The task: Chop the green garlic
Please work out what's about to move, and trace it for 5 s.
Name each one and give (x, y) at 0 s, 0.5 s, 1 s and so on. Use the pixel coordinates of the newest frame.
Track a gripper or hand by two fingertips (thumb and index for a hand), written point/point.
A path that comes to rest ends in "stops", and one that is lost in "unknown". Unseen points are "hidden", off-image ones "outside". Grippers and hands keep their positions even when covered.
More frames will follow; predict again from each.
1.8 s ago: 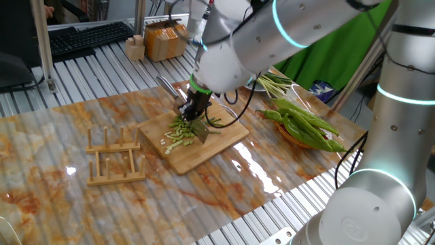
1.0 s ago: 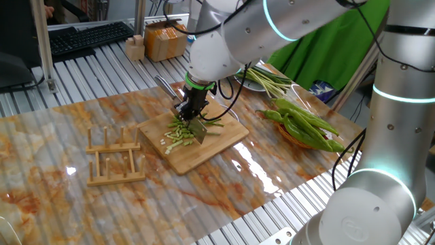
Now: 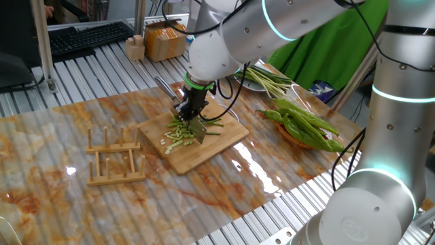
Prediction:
gripper: (186, 124)/(186, 124) (186, 122)/(186, 122) (188, 117)/(188, 117) (191, 117)/(191, 117) (191, 120)/(191, 120) (190, 125)/(190, 125) (189, 125)/(190, 125) (189, 124)/(189, 124) (189, 124)/(189, 124) (188, 123)/(188, 123) (190, 120)/(190, 120)

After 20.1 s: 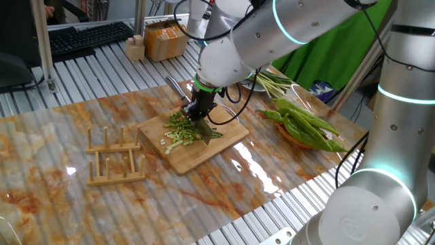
steel cleaver: (192, 115) (193, 113) (194, 111) (196, 110) (198, 112) (197, 115) (196, 115) (194, 113) (193, 112) (193, 109) (195, 103)
gripper: (194, 124)/(194, 124) (193, 122)/(193, 122) (195, 119)/(195, 119) (198, 119)/(198, 119) (198, 121)/(199, 121) (198, 124)/(198, 123) (198, 123)/(198, 123) (194, 122)/(194, 122) (194, 120)/(195, 120) (195, 118)/(195, 118) (197, 111)/(197, 111)

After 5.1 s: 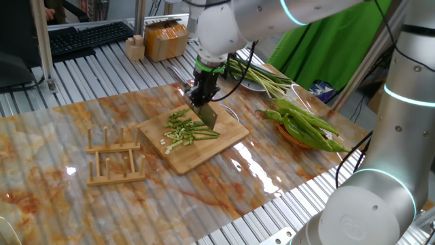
steel cleaver: (196, 102) (197, 97) (198, 93) (199, 88) (199, 85) (198, 81) (198, 80) (198, 79) (200, 78) stops
human hand: outside outside outside (140, 75)/(145, 83) (166, 96)/(175, 105) (192, 116)/(204, 128) (199, 121)/(209, 130) (195, 117)/(203, 124) (191, 118)/(197, 123) (200, 110)/(208, 118) (199, 109)/(208, 117)
gripper: (198, 110)/(198, 110) (197, 106)/(197, 106) (199, 100)/(199, 100) (200, 96)/(200, 96) (200, 92)/(200, 92) (199, 91)/(199, 91) (197, 89)/(197, 89) (197, 89)/(197, 89) (199, 88)/(199, 88) stops

